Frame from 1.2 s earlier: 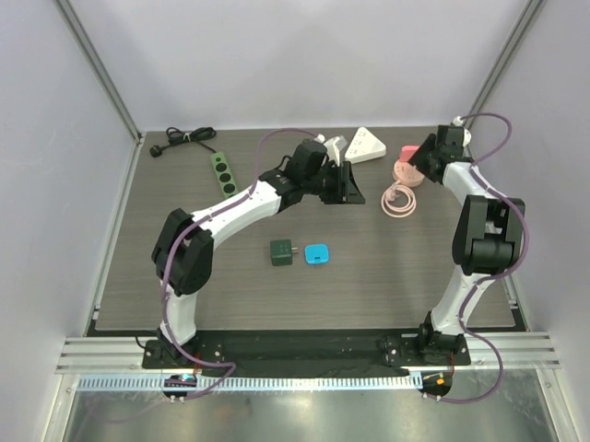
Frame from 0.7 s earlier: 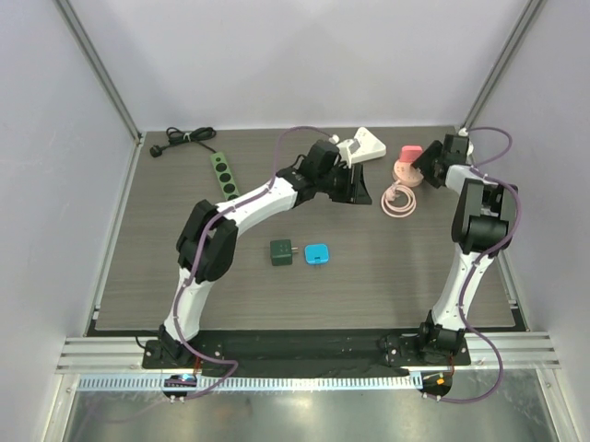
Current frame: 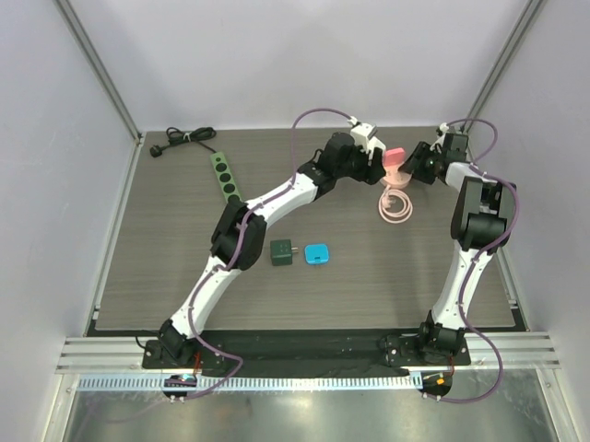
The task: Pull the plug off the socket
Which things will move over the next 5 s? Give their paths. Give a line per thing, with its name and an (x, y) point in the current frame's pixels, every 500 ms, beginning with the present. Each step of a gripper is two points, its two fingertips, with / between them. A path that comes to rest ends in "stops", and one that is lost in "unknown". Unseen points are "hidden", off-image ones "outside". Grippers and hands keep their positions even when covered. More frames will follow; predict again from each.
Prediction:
pink square plug: (394, 157) (386, 164) (381, 168) (379, 168) (380, 168) (381, 170) (382, 171) (382, 172) (383, 167) (386, 150) (352, 195)
round pink socket with coiled cord: (395, 177) (388, 183) (384, 187) (384, 187) (386, 187) (388, 188) (389, 189) (390, 190) (389, 191) (388, 191) (386, 186)
robot's left gripper: (368, 165)/(385, 173) (370, 163)/(386, 170) (373, 164)/(384, 169) (378, 168)/(381, 169) (378, 168)/(382, 169) (379, 171)/(383, 172) (379, 171)/(383, 172) (381, 174)/(385, 175) (380, 173)/(384, 173) (382, 148)/(386, 149) (347, 192)/(351, 193)
robot's right gripper: (399, 170)/(411, 176) (392, 178)/(401, 182) (390, 181)/(398, 185) (391, 180)/(400, 184) (391, 179)/(402, 184) (391, 175)/(408, 180) (390, 184)/(408, 187) (389, 190)/(406, 191) (387, 189)/(403, 191) (387, 188)/(403, 190) (385, 183)/(404, 186)

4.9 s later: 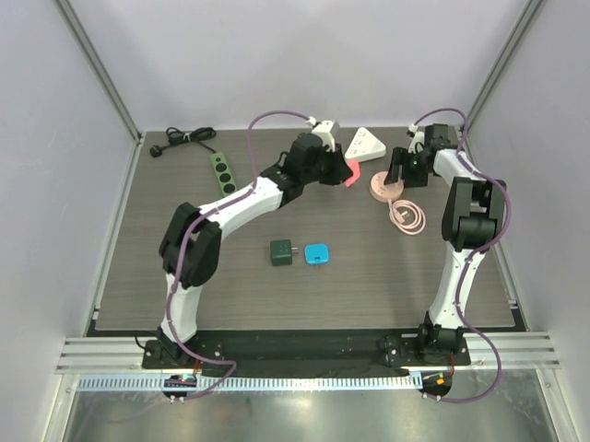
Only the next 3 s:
pink square plug: (351, 172) (354, 244) (349, 258) stops
robot's left gripper: (349, 173)/(353, 173) (352, 255)/(355, 255) (346, 255)/(350, 255) (326, 253)/(346, 254) (329, 224)/(351, 228) (300, 247)/(321, 251) (283, 280)/(299, 280)
robot's right gripper: (385, 183)/(403, 186) (385, 184)/(405, 188) (383, 178)/(404, 182) (383, 179)/(403, 183) (388, 176)/(409, 180) (402, 151)/(428, 159) (359, 225)/(384, 231)

